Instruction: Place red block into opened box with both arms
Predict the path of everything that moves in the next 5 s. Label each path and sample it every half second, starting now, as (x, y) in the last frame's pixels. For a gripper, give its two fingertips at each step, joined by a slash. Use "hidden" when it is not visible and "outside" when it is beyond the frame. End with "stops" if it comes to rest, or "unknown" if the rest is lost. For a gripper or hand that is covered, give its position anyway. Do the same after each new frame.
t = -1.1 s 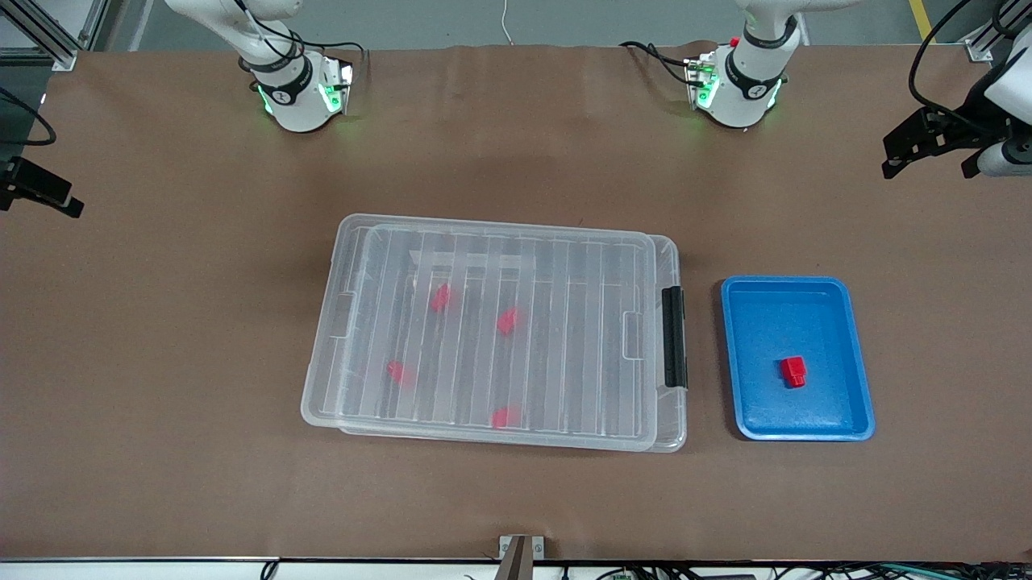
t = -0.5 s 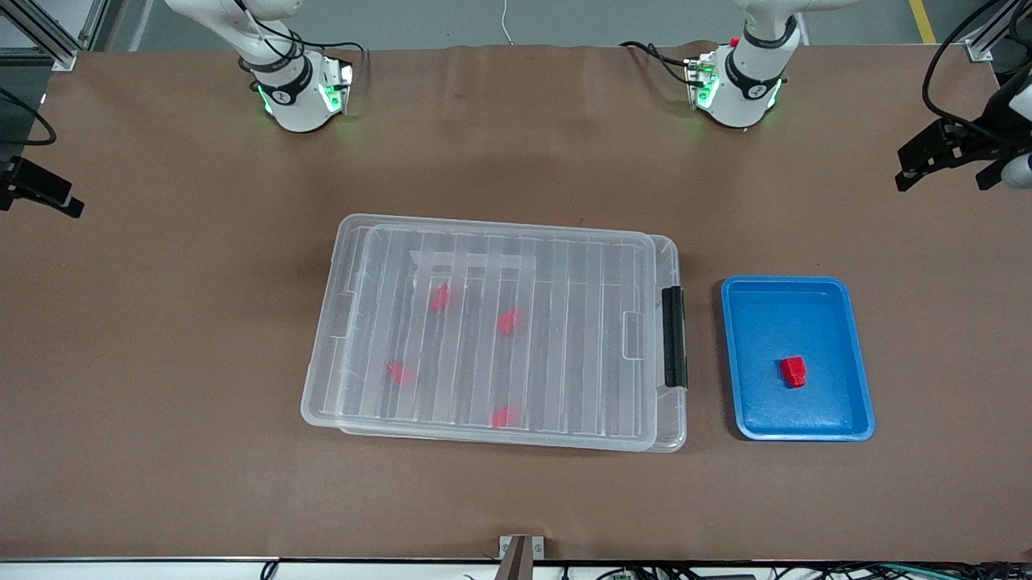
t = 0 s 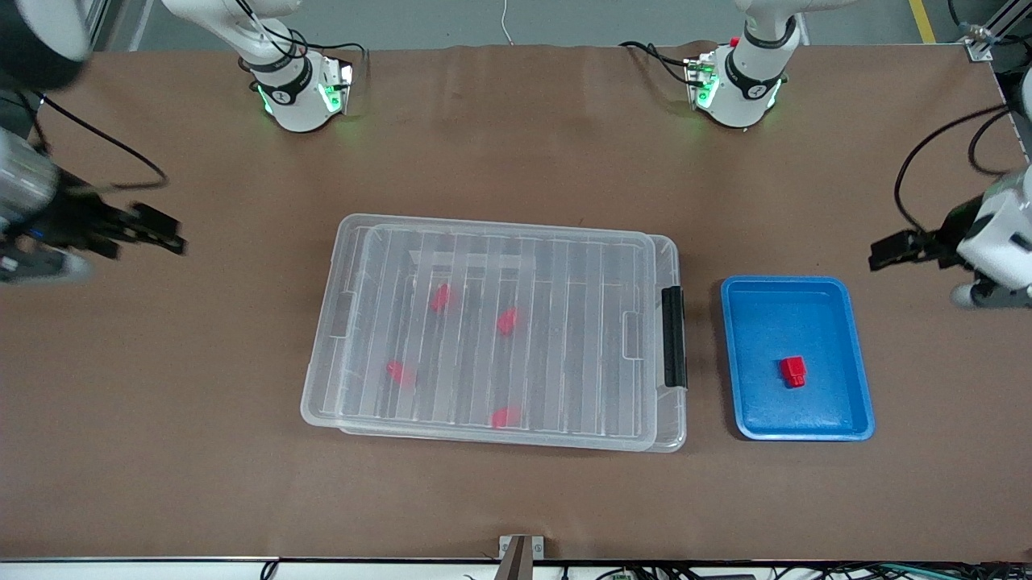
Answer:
red block: (793, 372) (793, 372) (793, 372) (793, 372) (793, 373) (785, 372) (722, 340) hidden hidden hidden hidden
clear plastic lid: (485, 330) (485, 330) (485, 330) (450, 330) (407, 328) (391, 327) stops
robot's left gripper: (874, 264)/(937, 262) (833, 348)/(884, 344) (798, 374)/(840, 368) (780, 375)/(815, 370) (779, 374)/(795, 372) (777, 368)/(795, 367) (698, 331)/(718, 330) (619, 322)/(638, 323) (593, 339)/(610, 341) (588, 340)/(604, 341) (584, 341)/(604, 343)
robot's right gripper: (119, 252)/(180, 248) (238, 321)/(290, 314) (276, 342)/(324, 334) (255, 344)/(303, 339) (196, 334)/(247, 333) (180, 333)/(230, 333) (150, 335)/(204, 335) (37, 242)/(104, 248) (21, 192)/(86, 198) stops

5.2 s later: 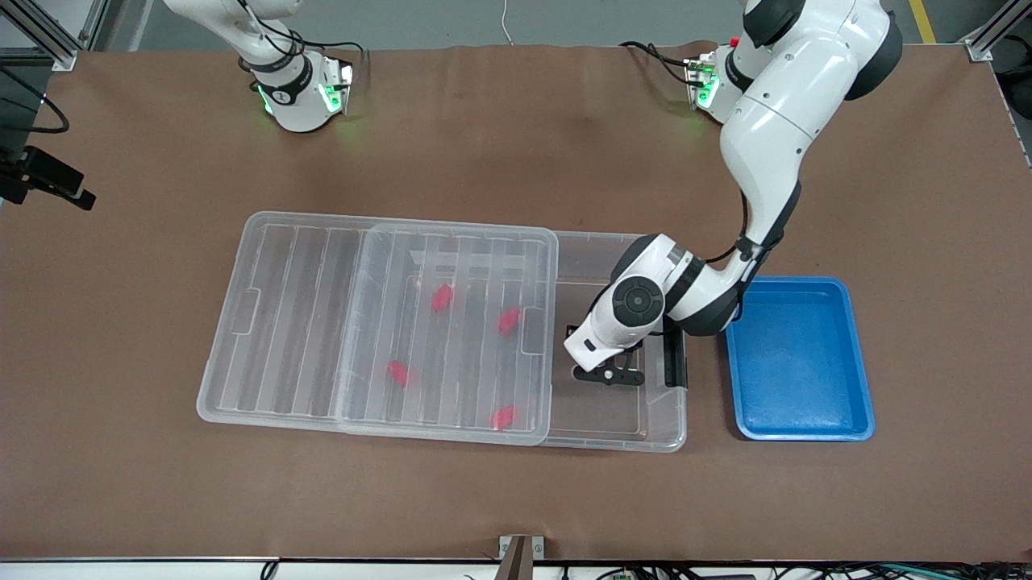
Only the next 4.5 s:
clear plastic lid: (384, 327) (384, 327) (384, 327) (400, 327) (435, 328) (469, 330) (480, 330) stops
robot's left gripper: (578, 343)/(610, 346) (580, 350)/(628, 354) (661, 327)/(721, 325) (776, 260)/(846, 249) (863, 223)/(935, 217) (880, 182)/(951, 181) (872, 173)/(943, 174) stops
robot's right gripper: (25, 198)/(90, 204) (79, 256)/(115, 256) (154, 322)/(155, 322) (213, 323)/(213, 323) (269, 321)/(269, 321) (307, 317)/(308, 317) (314, 318)/(315, 318) (178, 317)/(213, 313) (44, 198)/(107, 198) (27, 189)/(93, 190)

